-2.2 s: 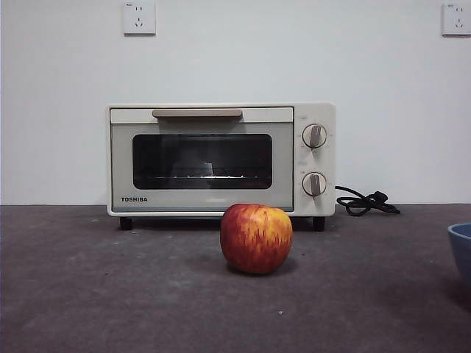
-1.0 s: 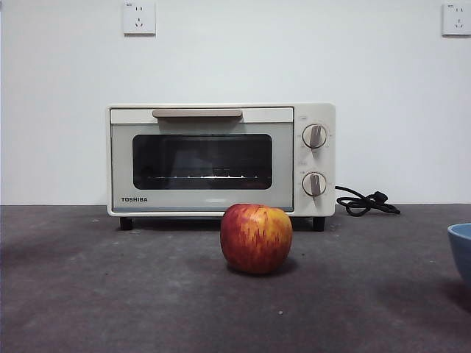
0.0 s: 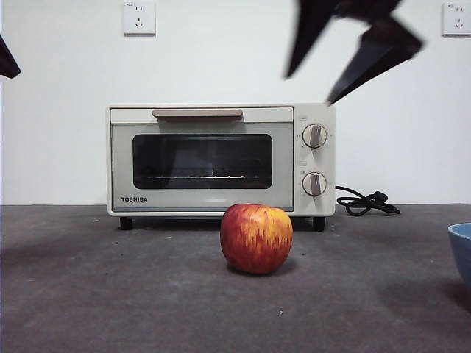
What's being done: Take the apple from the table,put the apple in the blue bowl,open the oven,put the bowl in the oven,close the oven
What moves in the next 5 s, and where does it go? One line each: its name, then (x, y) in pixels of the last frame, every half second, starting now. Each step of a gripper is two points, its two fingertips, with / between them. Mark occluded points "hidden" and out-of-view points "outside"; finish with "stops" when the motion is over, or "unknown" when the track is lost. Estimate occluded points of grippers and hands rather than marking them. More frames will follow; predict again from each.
red and yellow apple: (256, 239) (256, 239) (258, 239) (317, 147) hidden hidden hidden hidden hidden hidden hidden
oven door with glass window: (202, 159) (202, 159) (202, 159) (202, 159) (202, 159) (202, 159) (202, 159) (201, 159) (199, 161) (196, 168) (190, 206)
left gripper: (15, 76)/(20, 71) (29, 74)/(34, 69) (33, 73)/(38, 68) (32, 74)/(38, 70) (109, 73)/(113, 69) (172, 90)/(176, 87) (187, 106)/(191, 104) (186, 110)/(190, 108) (190, 119)/(194, 117) (185, 139)/(189, 137) (164, 208)/(169, 206)
right gripper: (286, 77)/(328, 104) (223, 196)/(295, 205) (221, 239)/(292, 232) (278, 153)/(348, 142) (407, 160)/(436, 144) (470, 190)/(470, 177) (470, 201)/(470, 190) (467, 195)/(470, 187) (459, 162)/(470, 162) outside outside

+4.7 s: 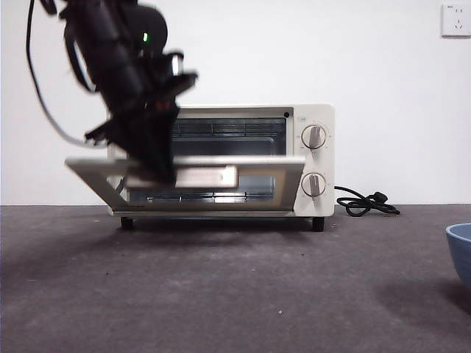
red and yellow apple: hidden hidden hidden hidden hidden hidden hidden (436, 192) (285, 126) (232, 139) (247, 152)
blue bowl: (464, 254) (464, 254) (464, 254) (464, 254) (464, 254) (464, 254) (462, 254) (424, 214) (282, 135) (229, 148) (245, 158)
oven door with glass window: (193, 184) (188, 225) (189, 219) stops
left gripper: (170, 185)/(174, 183) (160, 226)/(165, 224) (166, 154)/(170, 152) (117, 72)/(123, 69) (114, 16)/(120, 13) outside outside outside outside outside outside
right gripper: outside outside outside outside outside outside outside outside (322, 137)/(326, 139) (264, 149)/(268, 152) (277, 158)/(282, 160)

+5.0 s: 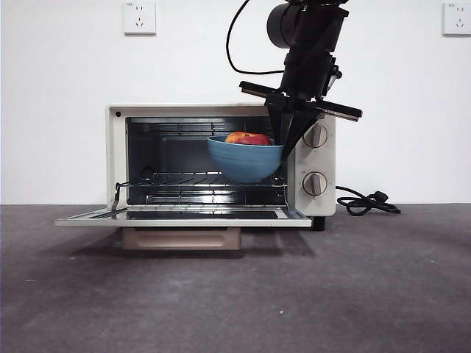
red and yellow apple: (247, 152) (243, 154) (236, 154) stops
left gripper: outside outside outside outside outside outside outside outside (35, 94)/(41, 90) (44, 177)/(50, 172) (43, 217)/(48, 212)
right gripper: (277, 158)/(282, 160) (274, 155)/(280, 159) (271, 154)/(289, 162) (272, 153)/(292, 161) (272, 147)/(293, 153) (272, 126)/(293, 130) (281, 83)/(301, 87) outside outside outside outside

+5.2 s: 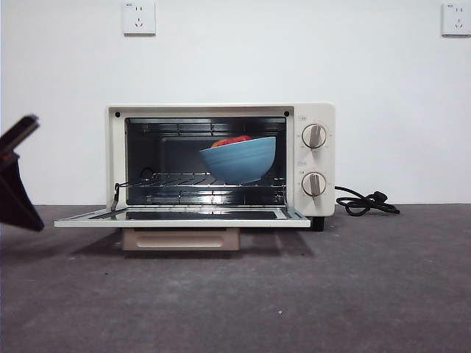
red and yellow apple: (234, 154) (234, 154) (234, 153) (235, 149) (235, 144) (235, 141) (235, 148) stops
blue bowl: (239, 160) (239, 160) (239, 159) (240, 155) (240, 150) (240, 147) (239, 154) stops
oven door with glass window: (189, 219) (189, 219) (189, 217) (190, 205) (193, 185) (196, 167) (200, 160) stops
left gripper: (39, 230)/(43, 226) (55, 238)/(59, 235) (63, 238)/(67, 234) (74, 225)/(78, 221) (90, 197)/(94, 194) (104, 164)/(107, 162) (111, 126)/(114, 124) (115, 111)/(118, 110) (107, 77)/(110, 75) outside outside

